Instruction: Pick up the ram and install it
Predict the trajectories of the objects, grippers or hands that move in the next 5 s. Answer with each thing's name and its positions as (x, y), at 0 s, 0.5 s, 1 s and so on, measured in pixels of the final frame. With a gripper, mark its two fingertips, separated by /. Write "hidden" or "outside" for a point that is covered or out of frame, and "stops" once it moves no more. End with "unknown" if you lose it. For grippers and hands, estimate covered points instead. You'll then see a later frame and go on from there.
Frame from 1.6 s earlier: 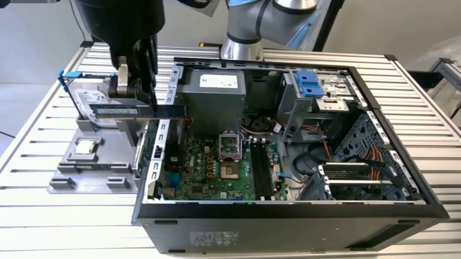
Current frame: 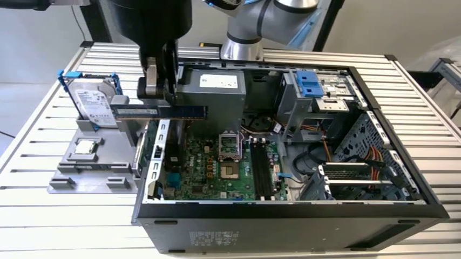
RAM stick: (159, 112) (166, 112) (172, 112) (178, 112) (182, 112) (185, 112) (189, 112) (193, 112) (196, 112) (200, 112) (203, 112)
gripper: (170, 111)/(170, 111) (176, 111)/(176, 111) (183, 111)/(183, 111) (188, 111)/(188, 111) (192, 111)/(192, 111) (195, 111)/(195, 111) (199, 111)/(199, 111) (202, 111)/(202, 111) (206, 111)/(206, 111) (210, 111)/(210, 111) (214, 111)/(214, 111)

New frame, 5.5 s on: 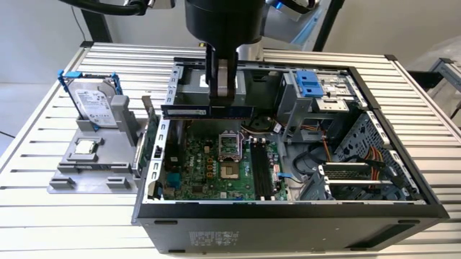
RAM stick: (207, 112) (211, 112) (215, 112) (219, 112) (223, 112) (226, 112) (230, 113) (234, 113) (239, 113) (243, 114) (246, 113)
gripper: (218, 111)/(218, 111) (221, 111)/(221, 111) (225, 111)/(225, 111) (228, 111)/(228, 111) (231, 111)/(231, 111) (236, 112)/(236, 112) (240, 112)/(240, 112) (244, 112)/(244, 112) (247, 113)/(247, 113) (251, 113)/(251, 113) (254, 113)/(254, 113)

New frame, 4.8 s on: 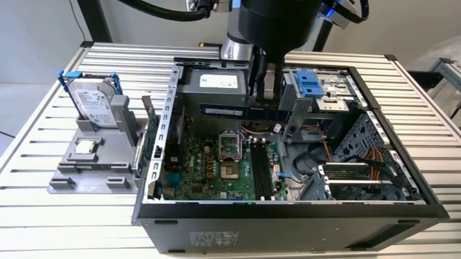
RAM stick: (246, 114) (247, 112) (247, 110) (248, 109) (249, 107) (253, 106) (259, 105) (264, 103) (268, 103) (271, 102) (271, 101)
gripper: (253, 113)/(253, 113) (254, 113)/(254, 113) (255, 113)/(255, 113) (256, 111)/(256, 111) (257, 107)/(257, 107) (261, 105)/(261, 105) (266, 104)/(266, 104) (272, 103)/(272, 103) (275, 103)/(275, 103) (278, 103)/(278, 103) (279, 101)/(279, 101)

